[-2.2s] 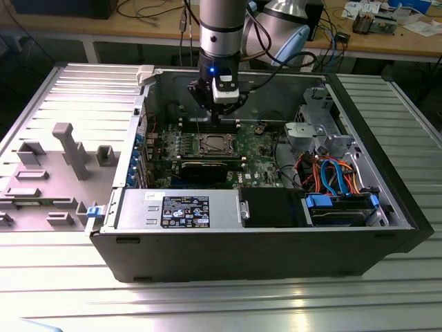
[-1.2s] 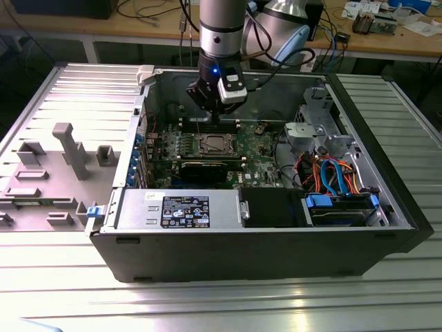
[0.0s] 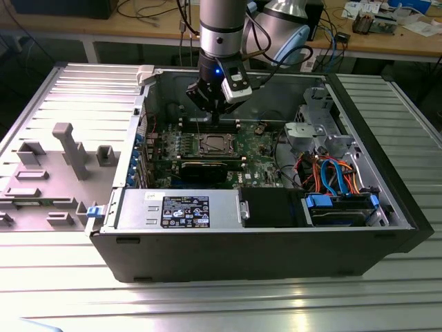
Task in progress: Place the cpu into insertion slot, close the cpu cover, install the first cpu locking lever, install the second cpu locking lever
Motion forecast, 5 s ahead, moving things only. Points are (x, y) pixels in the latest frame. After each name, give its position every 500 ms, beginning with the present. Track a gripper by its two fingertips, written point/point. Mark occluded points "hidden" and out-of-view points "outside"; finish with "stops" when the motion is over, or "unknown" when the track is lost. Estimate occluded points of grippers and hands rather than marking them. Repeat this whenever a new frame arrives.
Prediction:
gripper: (215, 125)/(215, 125) (215, 125)/(215, 125) (215, 125)/(215, 125) (214, 125)/(214, 125) (213, 125)/(213, 125) (210, 125)/(209, 125) (206, 124)/(206, 124) stops

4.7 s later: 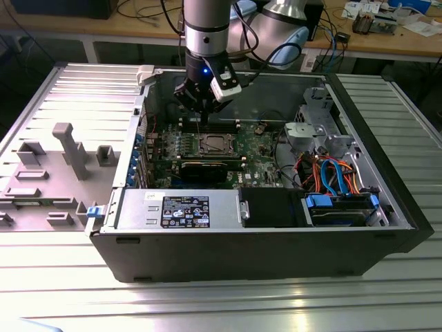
gripper: (204, 124)/(204, 124) (205, 124)/(204, 124) (205, 124)/(204, 124) (202, 124)/(201, 124) (198, 124)/(198, 124) (196, 124)/(195, 124) (195, 124)/(195, 124) (195, 124)/(194, 124) (194, 124)/(194, 124) stops

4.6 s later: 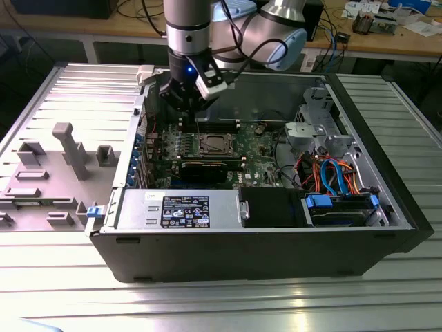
metal CPU locking lever: (198, 123) (198, 123) (198, 123) (198, 123) (199, 123) (206, 125) (213, 127) stops
gripper: (192, 124)/(191, 124) (191, 122)/(191, 122) (191, 120)/(191, 120) (192, 117)/(192, 117) (194, 118)/(194, 118) (200, 118)/(200, 118) stops

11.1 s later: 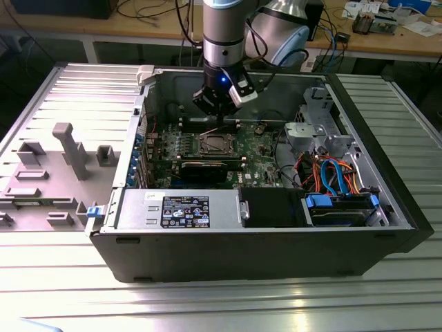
gripper: (219, 126)/(219, 126) (221, 127)/(221, 127) (222, 128)/(222, 128) (222, 129)/(222, 129) (222, 131)/(222, 131) stops

